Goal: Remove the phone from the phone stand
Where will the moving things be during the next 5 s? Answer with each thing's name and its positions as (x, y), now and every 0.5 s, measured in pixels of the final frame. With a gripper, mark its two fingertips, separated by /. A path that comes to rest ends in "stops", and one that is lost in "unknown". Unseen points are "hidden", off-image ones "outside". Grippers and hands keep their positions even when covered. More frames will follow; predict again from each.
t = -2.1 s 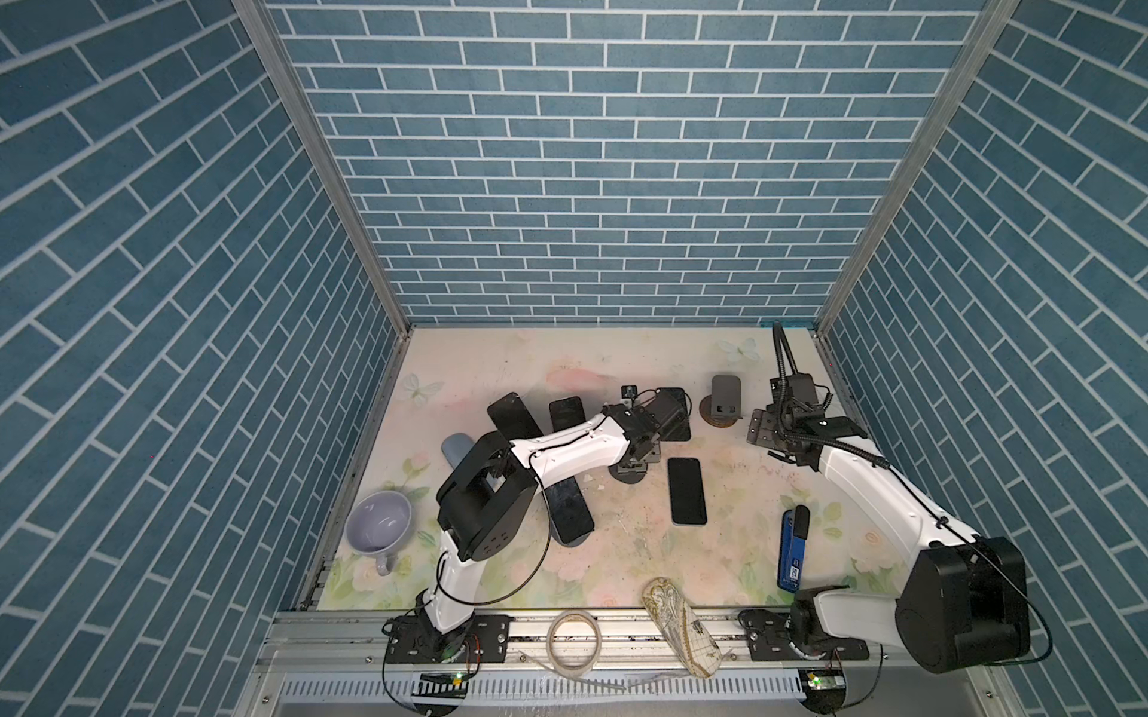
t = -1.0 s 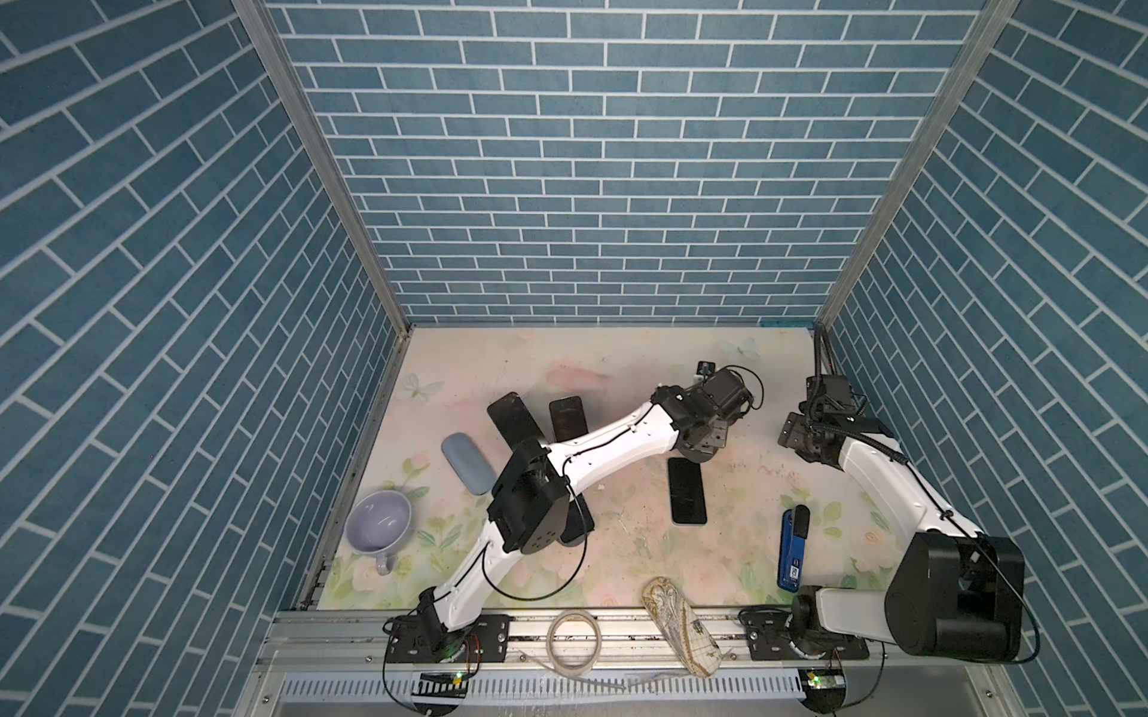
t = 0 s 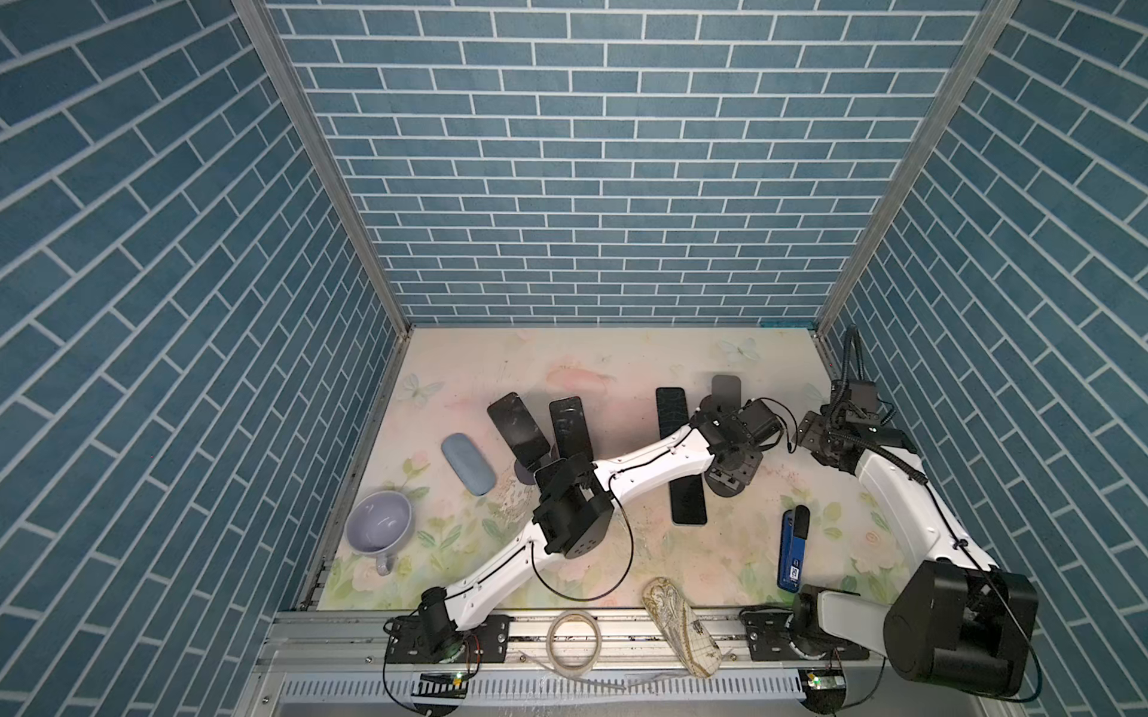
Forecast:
robot's left gripper: (722, 455)/(748, 468) (718, 451)/(757, 472) (724, 434)/(767, 458) (687, 422)/(733, 444) (630, 405)/(678, 416) (570, 411)/(619, 414) (518, 420)/(568, 416) (476, 428)/(526, 415) (459, 432)/(509, 417) stops
robot's right gripper: (807, 433)/(848, 456) (806, 432)/(847, 455) (806, 428)/(846, 451) (799, 420)/(838, 442) (752, 412)/(790, 426) (702, 413)/(739, 419) (655, 412)/(691, 412) (602, 397)/(638, 393) (567, 404)/(602, 396) (545, 410)/(583, 398) (546, 413)/(583, 400)

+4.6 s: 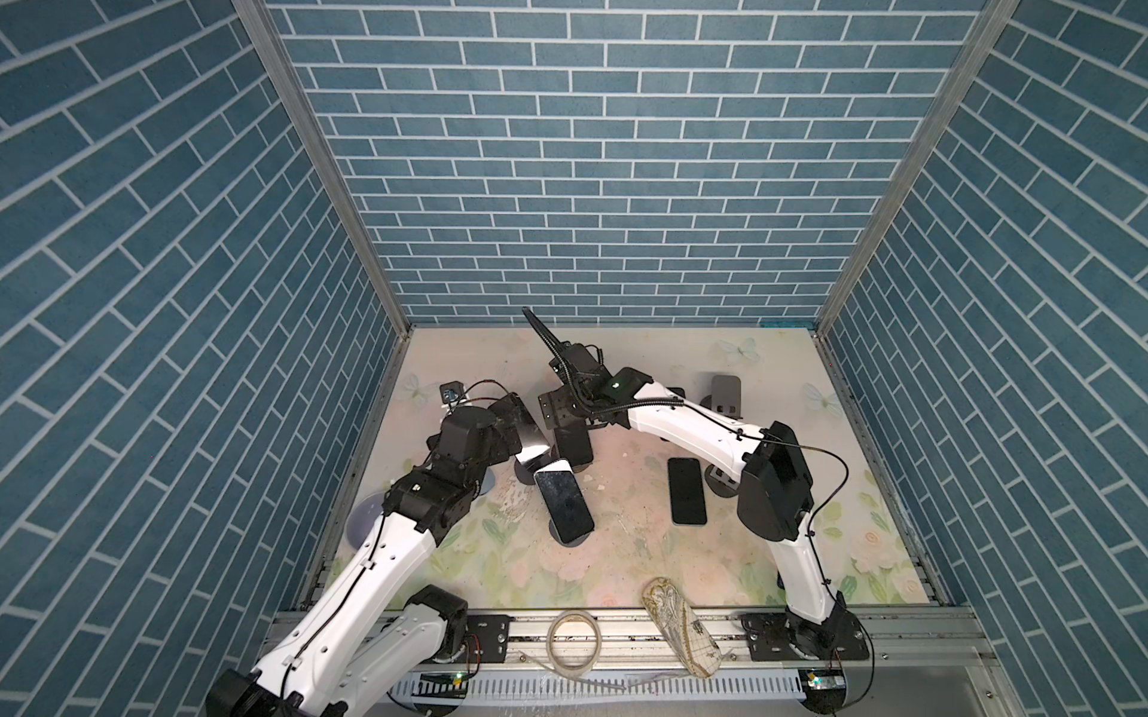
black smartphone: (570, 432) (571, 432) (572, 432) (572, 431) (575, 421) (599, 409) (626, 404) (634, 412) (633, 420) stops
robot's left gripper: (458, 433)/(508, 419) (456, 434)/(506, 421) (455, 435)/(506, 421) (456, 435)/(506, 422) (458, 435)/(508, 422) (473, 431)/(520, 420) (509, 404)/(553, 396) (523, 396)/(566, 390) (534, 394)/(577, 389) stops
robot's right gripper: (543, 409)/(581, 397) (546, 414)/(583, 401) (549, 412)/(579, 403) (549, 412)/(579, 403) (550, 403)/(581, 393) (576, 380)/(607, 374) (611, 383)/(640, 380) (614, 389)/(643, 385) (615, 399)/(643, 396) stops

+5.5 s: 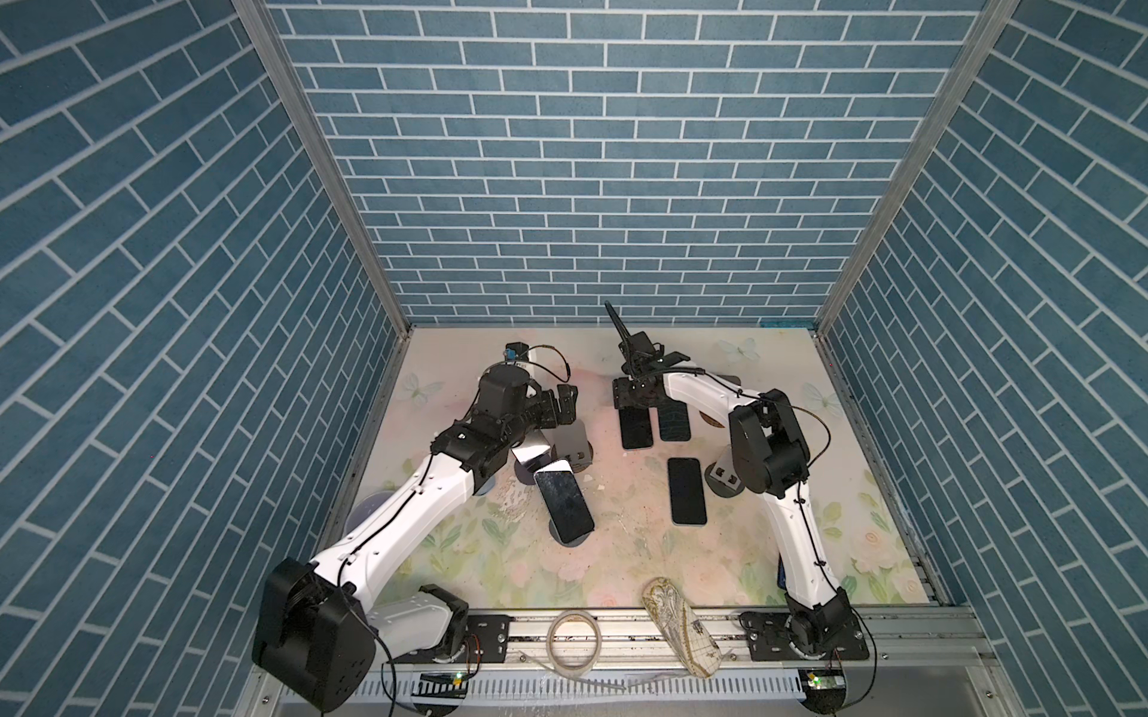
robot's left gripper: (533, 393)/(576, 390) (533, 393)/(576, 390) (532, 395)/(575, 391) (532, 395)/(575, 391) (532, 396)/(576, 393) (529, 397)/(573, 393) (525, 401)/(569, 396) (511, 410)/(557, 403) (491, 424)/(539, 414) (473, 447)/(522, 435) (451, 463)/(502, 449)
robot's right gripper: (616, 400)/(643, 399) (619, 400)/(645, 400) (620, 399)/(647, 400) (620, 399)/(650, 399) (620, 398)/(650, 399) (619, 397)/(649, 395) (621, 384)/(652, 383) (620, 403)/(651, 398) (604, 427)/(636, 418) (589, 461)/(623, 444) (562, 491)/(597, 463)

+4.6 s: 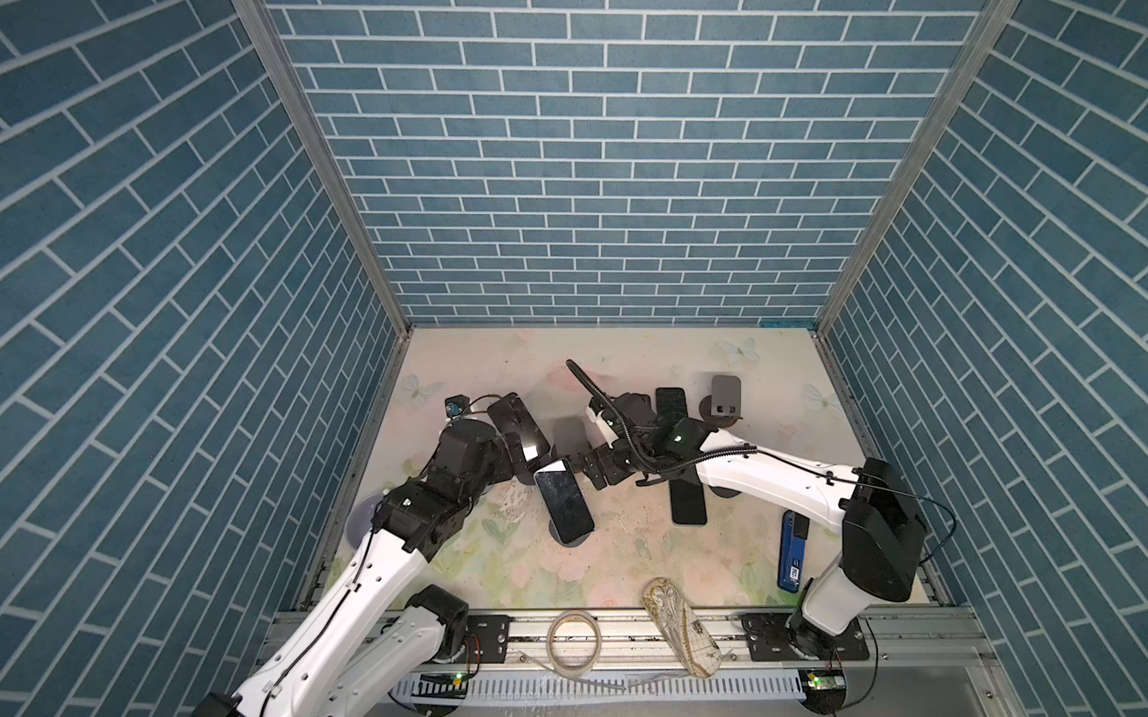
dark blue smartphone: (565, 502) (565, 502) (565, 502) (565, 502) (569, 498) (569, 498) (570, 482) (610, 457) (635, 457) (638, 471) (641, 483)
robot's left gripper: (469, 451)/(519, 439) (448, 466)/(499, 452) (432, 474)/(485, 456) (427, 484)/(479, 465) (429, 484)/(481, 466) (433, 482)/(485, 464) (441, 477)/(492, 461) (469, 462)/(518, 452) (493, 447)/(540, 441) (501, 436)/(547, 430) (502, 436)/(548, 430)
robot's right gripper: (583, 469)/(616, 449) (559, 495)/(594, 466) (541, 501)/(576, 470) (534, 494)/(568, 465) (538, 492)/(566, 470) (539, 491)/(566, 469) (542, 469)/(571, 448) (585, 440)/(616, 427) (612, 437)/(644, 432) (622, 456)/(653, 454) (623, 463)/(653, 462)

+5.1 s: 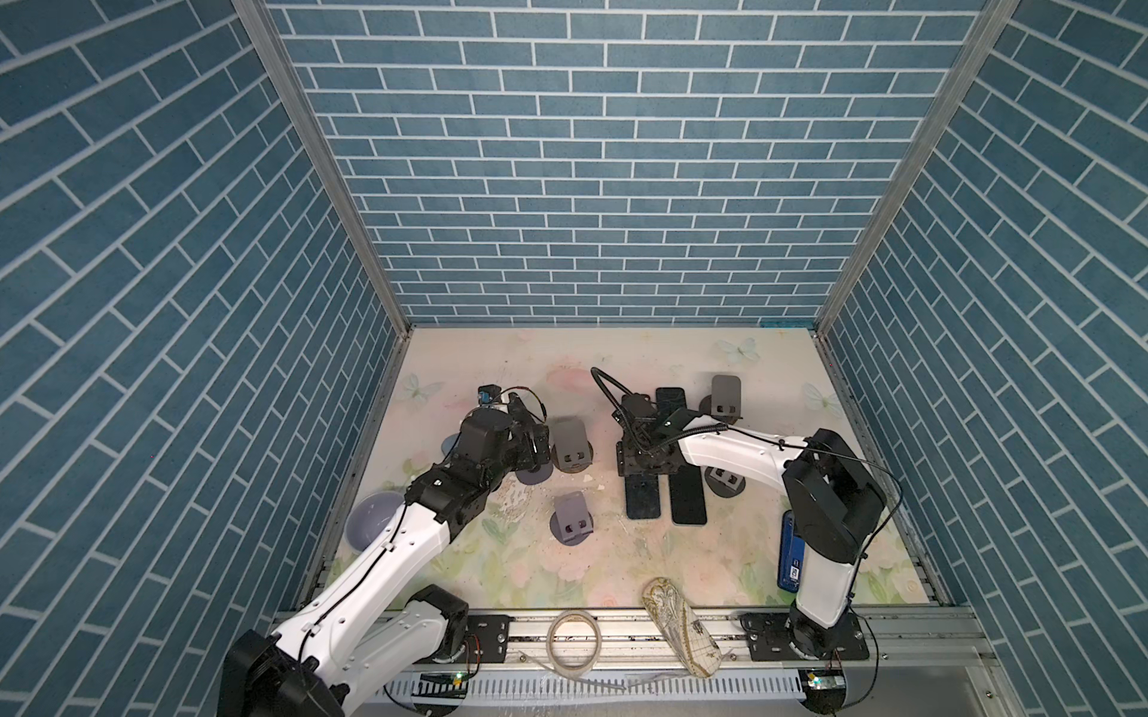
robot's left gripper: (502, 436)/(548, 429) (501, 434)/(547, 428) (500, 439)/(545, 433) (498, 440)/(543, 434) (497, 440)/(543, 434) (497, 440)/(543, 434) (497, 440)/(543, 435) (495, 441)/(542, 435) (485, 448)/(532, 441) (466, 455)/(515, 443) (452, 464)/(501, 449)
robot's right gripper: (623, 464)/(653, 463) (625, 470)/(656, 469) (628, 479)/(659, 478) (629, 479)/(660, 478) (628, 477)/(659, 476) (627, 476)/(660, 476) (627, 476)/(661, 476) (626, 471)/(661, 470) (601, 461)/(637, 450) (572, 466)/(609, 446) (561, 505)/(597, 481)

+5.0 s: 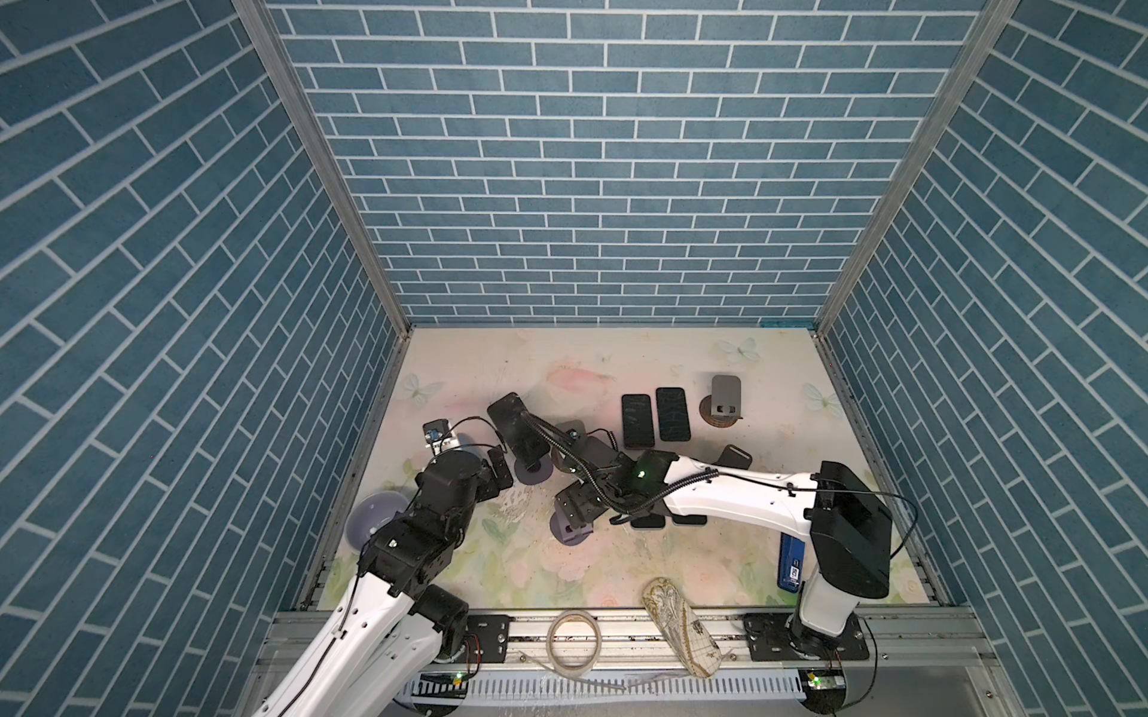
purple phone stand: (570, 518) (570, 518) (575, 515) (577, 506) (603, 458) (649, 413) (708, 402) (753, 415) (771, 433) (764, 438) (758, 445)
robot's left gripper: (452, 464)/(501, 449) (451, 466)/(500, 451) (447, 470)/(497, 455) (447, 470)/(497, 455) (455, 465)/(505, 452) (480, 444)/(528, 437) (488, 434)/(536, 428) (490, 423)/(537, 417) (491, 418)/(539, 410) (487, 422)/(535, 412) (484, 425)/(532, 415)
robot's right gripper: (561, 505)/(597, 481) (548, 511)/(583, 487) (556, 513)/(582, 496) (559, 506)/(582, 492) (587, 449)/(612, 441) (637, 402)/(663, 400) (700, 380)/(726, 384) (757, 400)/(784, 409) (762, 414)/(787, 425) (757, 421)/(781, 431) (754, 424)/(781, 437)

